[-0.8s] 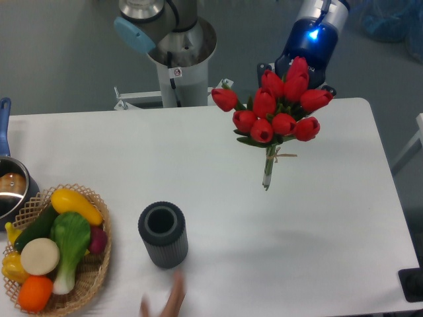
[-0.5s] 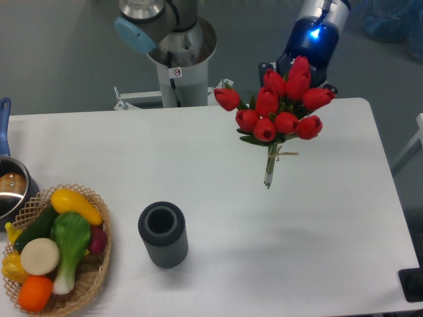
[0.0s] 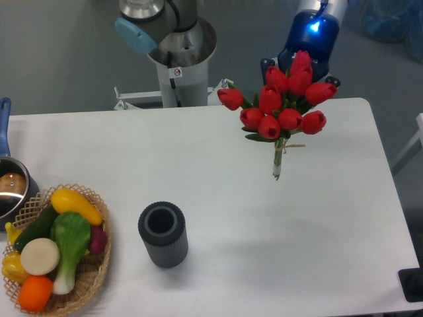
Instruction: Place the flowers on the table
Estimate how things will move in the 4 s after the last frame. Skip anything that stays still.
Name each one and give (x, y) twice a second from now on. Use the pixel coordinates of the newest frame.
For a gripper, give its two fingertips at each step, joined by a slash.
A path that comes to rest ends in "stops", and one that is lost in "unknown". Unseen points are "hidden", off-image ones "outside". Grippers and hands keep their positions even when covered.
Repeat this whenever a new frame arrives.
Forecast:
red tulip bouquet: (282, 109) (288, 111) (271, 140) (260, 158) (251, 174) (249, 183) (250, 190) stops
gripper: (291, 128)/(275, 123) (301, 122)/(287, 120) (293, 137)/(280, 135) (271, 151)/(261, 147) (263, 168)/(254, 163) (264, 179)/(254, 174) (268, 183)/(252, 174) (298, 181)/(264, 166) (291, 146)/(250, 134)

